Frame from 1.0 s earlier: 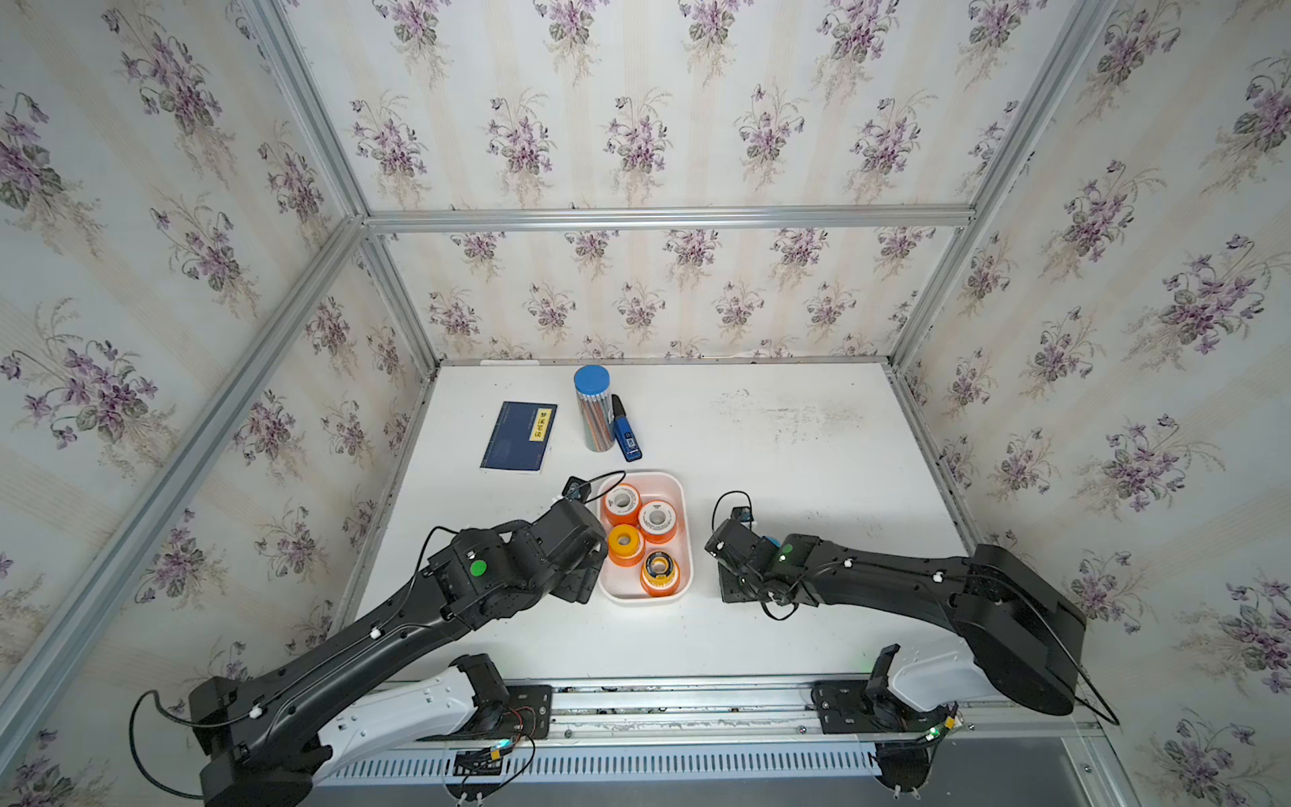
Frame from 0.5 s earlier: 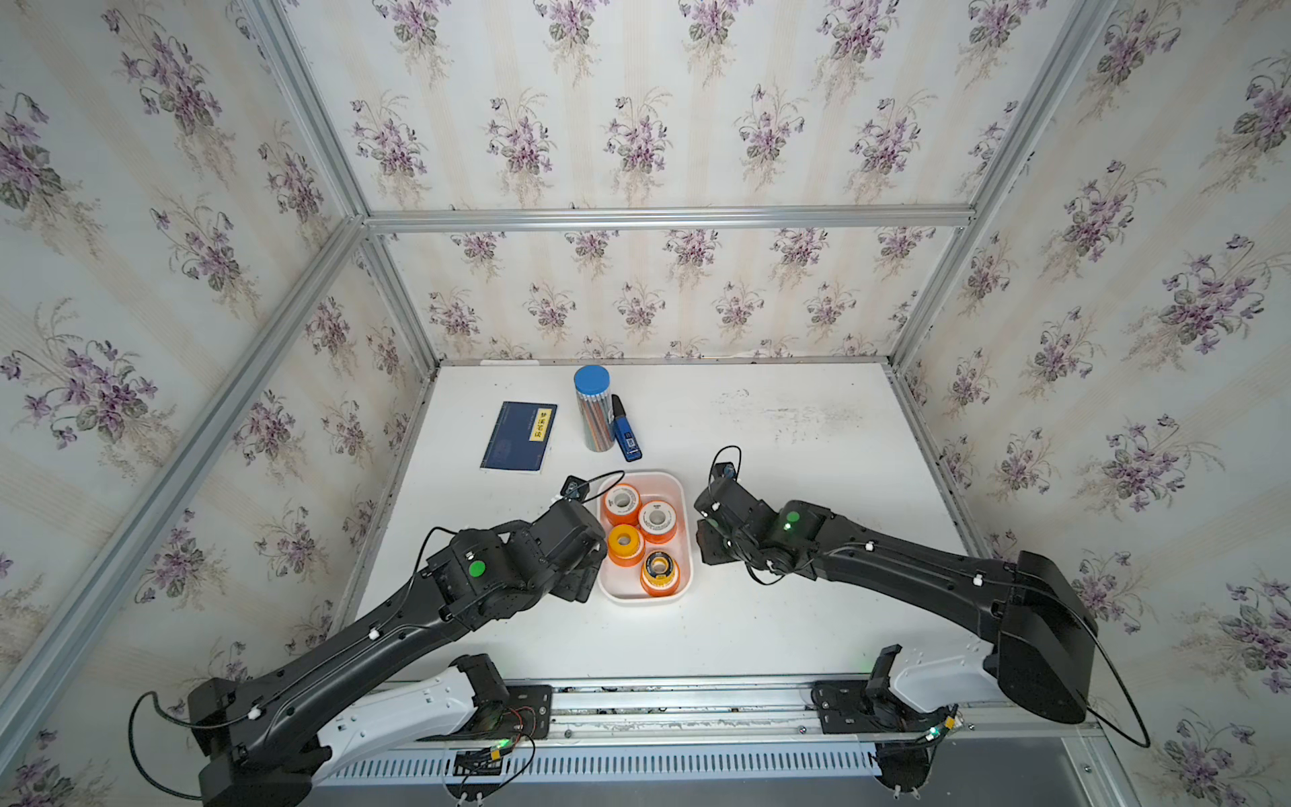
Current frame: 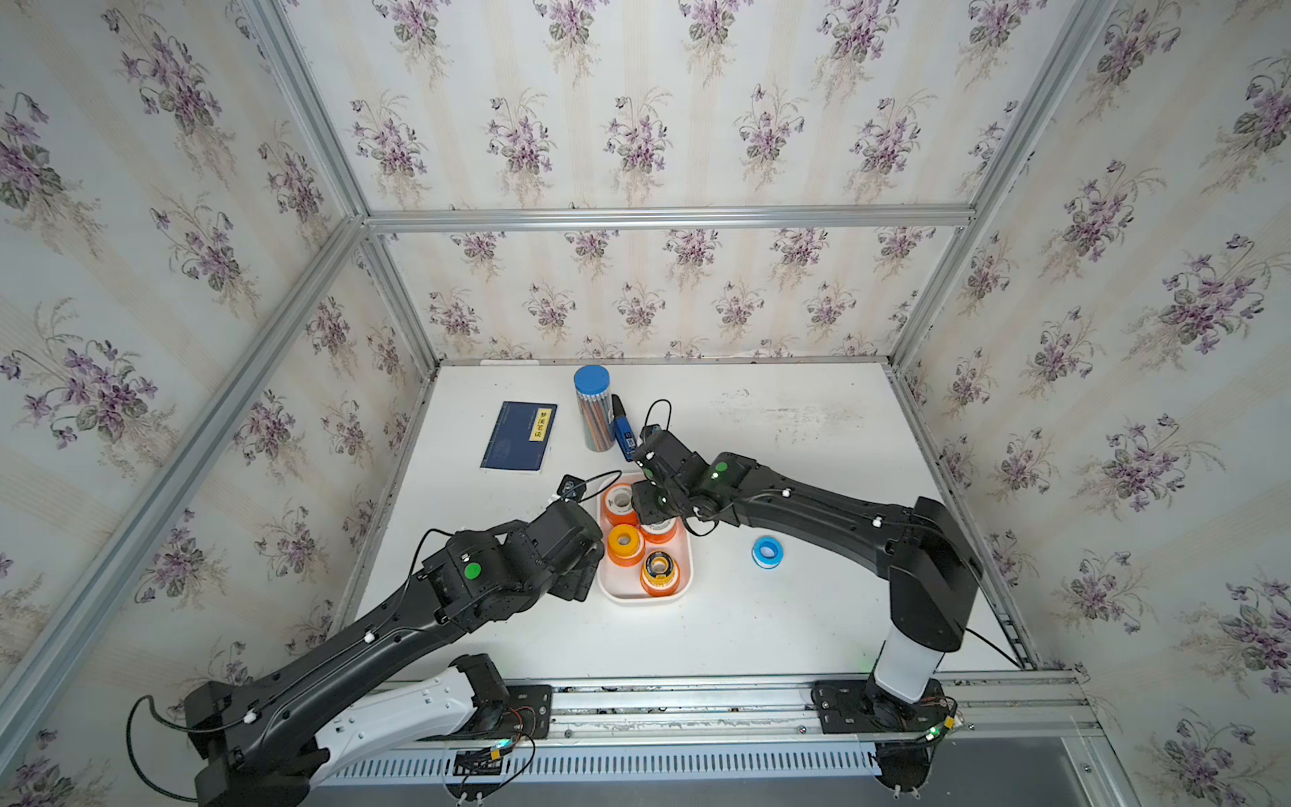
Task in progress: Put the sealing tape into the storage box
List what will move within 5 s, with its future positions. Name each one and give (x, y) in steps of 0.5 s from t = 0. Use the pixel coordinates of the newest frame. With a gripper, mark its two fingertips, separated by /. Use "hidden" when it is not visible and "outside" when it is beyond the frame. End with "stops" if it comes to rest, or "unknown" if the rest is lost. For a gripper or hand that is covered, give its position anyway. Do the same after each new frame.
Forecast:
robot's left gripper: (540, 540)/(589, 559) (539, 540)/(589, 559) (539, 540)/(589, 559) (539, 540)/(589, 559) (542, 540)/(593, 559) (630, 527)/(675, 551) (741, 530)/(781, 559) (756, 539)/(790, 564) (756, 541)/(781, 561) (754, 537)/(774, 554) (702, 505)/(724, 520)
robot's right gripper: (634, 502)/(660, 495) (605, 498)/(630, 489) (610, 504)/(634, 494) (605, 500)/(634, 489) (638, 480)/(670, 469) (779, 503)/(813, 507) (826, 519)/(858, 533) stops

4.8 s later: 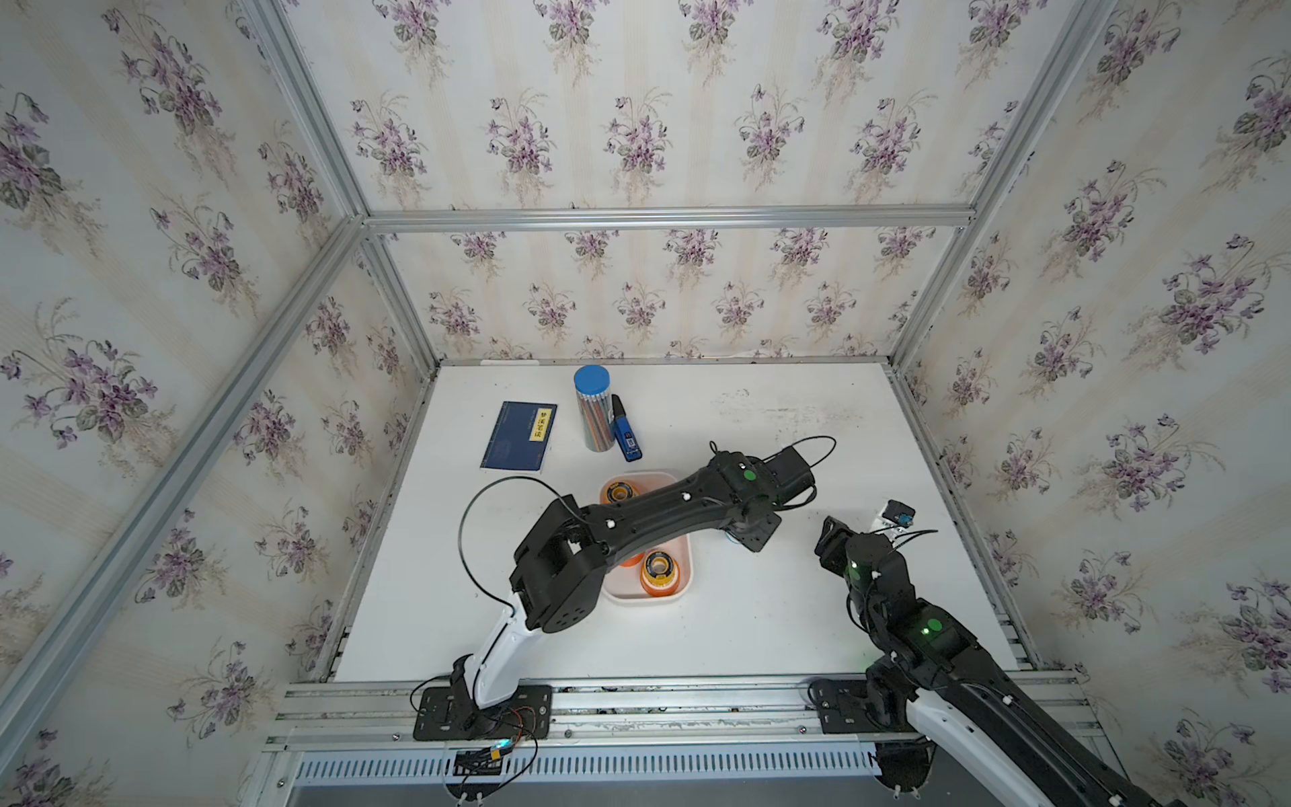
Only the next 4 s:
robot's left gripper: (731, 516)/(753, 533) (656, 506)/(679, 519) (650, 507)/(674, 519) (644, 506)/(676, 521) (596, 484)/(649, 502) (484, 497)/(542, 494) (459, 507)/(513, 499) (486, 470)/(534, 469) (493, 466)/(541, 469)
robot's right gripper: (827, 520)/(858, 536) (827, 520)/(858, 536) (826, 521)/(857, 536) (826, 521)/(857, 536) (821, 517)/(856, 533) (794, 468)/(845, 475) (825, 479)/(876, 490) (831, 462)/(883, 471) (827, 456)/(877, 464)

